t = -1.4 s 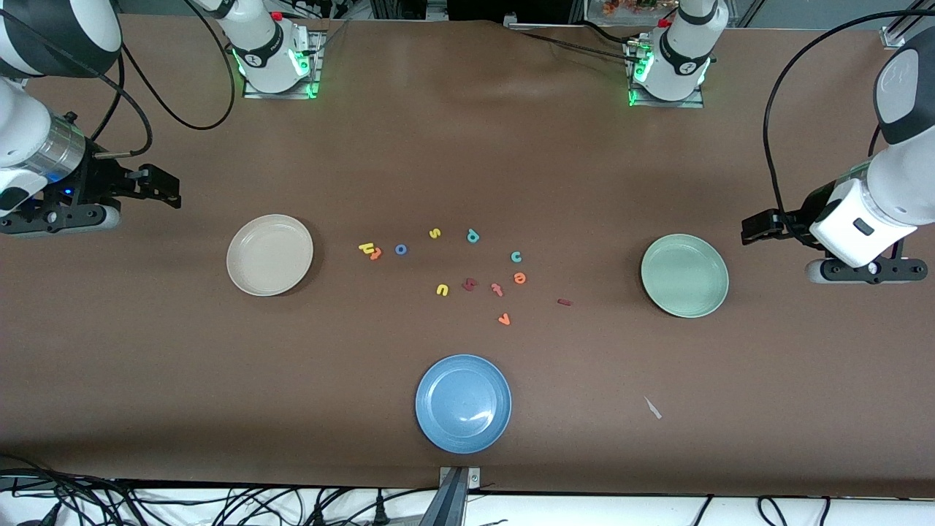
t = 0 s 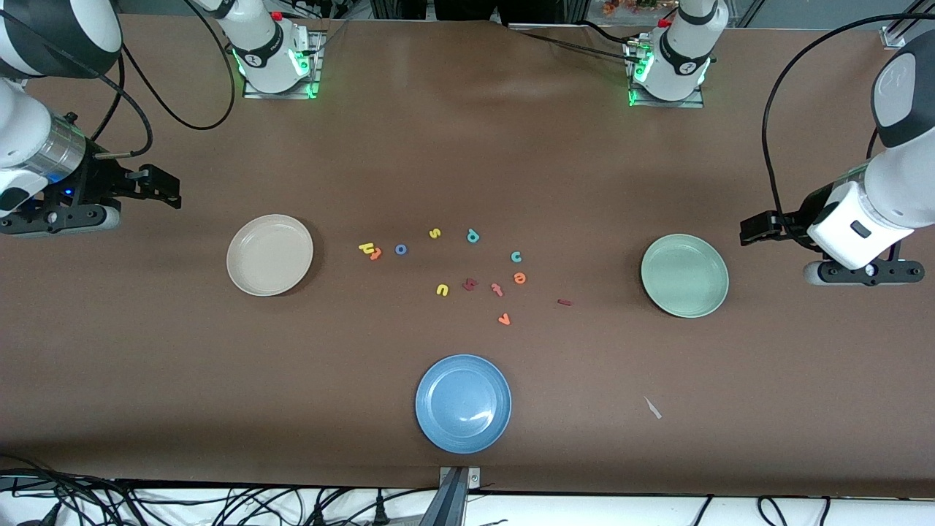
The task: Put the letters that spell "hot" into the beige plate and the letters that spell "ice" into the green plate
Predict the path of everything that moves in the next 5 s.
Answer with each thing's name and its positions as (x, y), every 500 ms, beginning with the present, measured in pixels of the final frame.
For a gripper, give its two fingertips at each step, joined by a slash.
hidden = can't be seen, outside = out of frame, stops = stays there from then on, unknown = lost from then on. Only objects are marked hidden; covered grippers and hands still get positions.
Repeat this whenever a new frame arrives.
robot's left gripper: (744, 239)/(799, 239) (743, 239)/(798, 239) (742, 240)/(797, 240) (741, 240)/(796, 240) (739, 240)/(794, 240) (738, 240)/(793, 240) (733, 241)/(787, 242) (660, 267)/(709, 268) (600, 282)/(644, 275) (568, 305)/(604, 289) (556, 317)/(584, 298)
robot's right gripper: (122, 209)/(177, 203) (122, 209)/(177, 203) (123, 209)/(177, 203) (123, 209)/(177, 203) (123, 209)/(177, 203) (122, 209)/(177, 203) (122, 210)/(177, 204) (119, 205)/(173, 200) (162, 213)/(215, 204) (262, 236)/(311, 230) (325, 240)/(366, 236)

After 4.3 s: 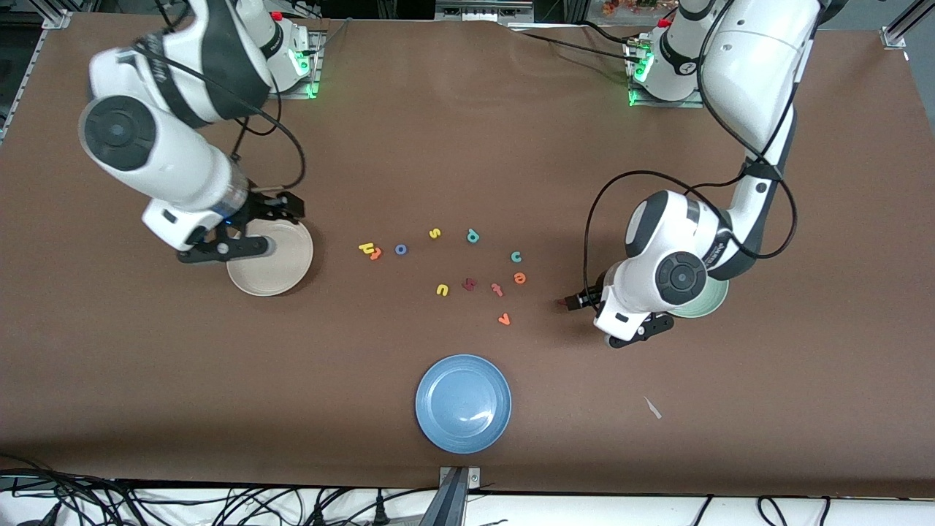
dark red letter i: (564, 302) (564, 302) (564, 302) hidden hidden hidden hidden hidden hidden hidden (662, 257)
robot's left gripper: (575, 298)/(613, 285) (561, 316)/(592, 297) (552, 311)/(573, 296) (557, 306)/(568, 298) (562, 303)/(565, 302) (611, 289)/(613, 288) (669, 261)/(672, 260) (661, 253)/(670, 252) (646, 269)/(682, 262) (573, 284)/(611, 271) (520, 287)/(551, 274)
robot's right gripper: (241, 224)/(291, 218) (311, 244)/(354, 240) (327, 238)/(367, 232) (337, 245)/(373, 238) (341, 245)/(376, 238) (344, 247)/(378, 239) (349, 251)/(378, 243) (352, 253)/(375, 247) (356, 253)/(372, 249) (353, 254)/(367, 250) (302, 268)/(317, 263)

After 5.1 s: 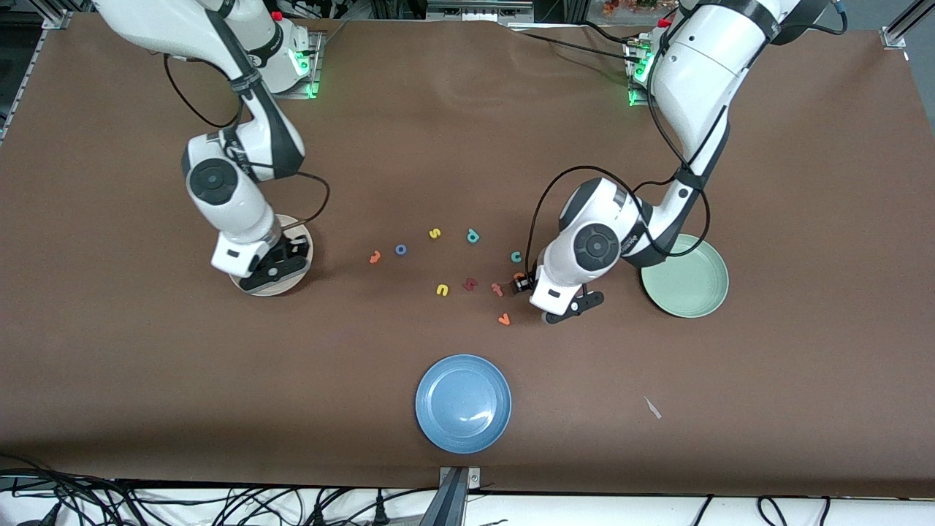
orange letter t: (375, 257) (375, 257) (375, 257) (375, 257) hidden hidden hidden hidden hidden hidden (269, 283)
orange letter e: (520, 278) hidden hidden hidden hidden hidden hidden (638, 262) (699, 257) (694, 250) hidden
robot's left gripper: (520, 286)/(548, 274) (512, 293)/(539, 280) (515, 291)/(533, 282) (515, 289)/(530, 282) (512, 286)/(526, 279) (518, 284)/(526, 280) (558, 289)/(567, 285) (640, 269)/(650, 267) (693, 259)/(703, 259) (687, 253)/(700, 253) (661, 265)/(701, 262)
robot's right gripper: (281, 274)/(296, 268) (252, 274)/(280, 263) (292, 271)/(323, 261) (339, 260)/(370, 253) (352, 258)/(383, 253) (355, 260)/(384, 256) (359, 261)/(382, 257) (366, 261)/(376, 259) (361, 261)/(369, 260) (276, 267)/(284, 264) (259, 261)/(288, 251)

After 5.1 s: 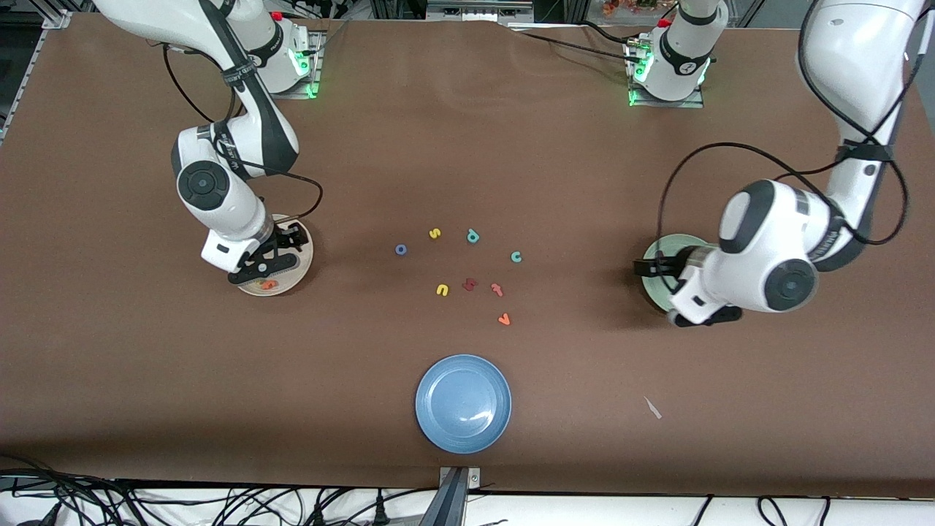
blue letter o: (400, 250) (400, 250) (400, 250) (400, 250) (400, 250) hidden hidden (400, 251) hidden hidden (282, 262)
robot's left gripper: (636, 262)/(677, 257) (530, 270)/(564, 256) (513, 271)/(539, 257) (506, 270)/(528, 256) (507, 268)/(526, 256) (511, 266)/(520, 260) (511, 265)/(519, 260) (514, 263)/(516, 262) (512, 264)/(517, 261) (506, 264)/(518, 256) (507, 260)/(520, 253)
robot's right gripper: (262, 260)/(299, 248) (340, 247)/(378, 241) (370, 239)/(406, 238) (383, 240)/(417, 239) (394, 244)/(414, 243) (392, 247)/(412, 246) (392, 249)/(408, 248) (395, 250)/(405, 249) (352, 267)/(363, 265) (283, 273)/(295, 269) (254, 245)/(270, 241)

